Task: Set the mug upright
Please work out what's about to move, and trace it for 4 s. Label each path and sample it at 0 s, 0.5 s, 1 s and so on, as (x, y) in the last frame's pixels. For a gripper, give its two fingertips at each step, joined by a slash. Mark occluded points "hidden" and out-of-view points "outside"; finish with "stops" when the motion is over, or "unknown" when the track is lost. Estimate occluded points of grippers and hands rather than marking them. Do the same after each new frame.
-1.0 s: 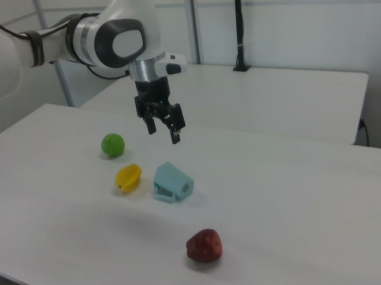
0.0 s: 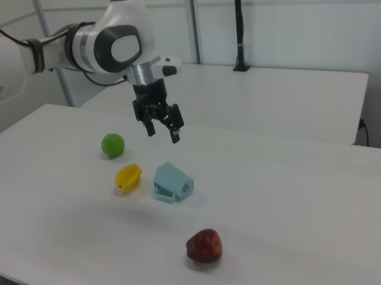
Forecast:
light blue mug: (173, 182) (173, 182) (174, 184) (172, 180) (166, 173) (160, 166) (160, 166) (161, 169) (162, 171)
black robot gripper: (151, 135)/(176, 141) (152, 156)/(172, 155) (157, 170)/(172, 166) (161, 169)/(172, 166) (161, 162)/(170, 162) (162, 155)/(167, 157) (160, 149)/(170, 153) (158, 144)/(175, 149) (155, 139)/(179, 146)

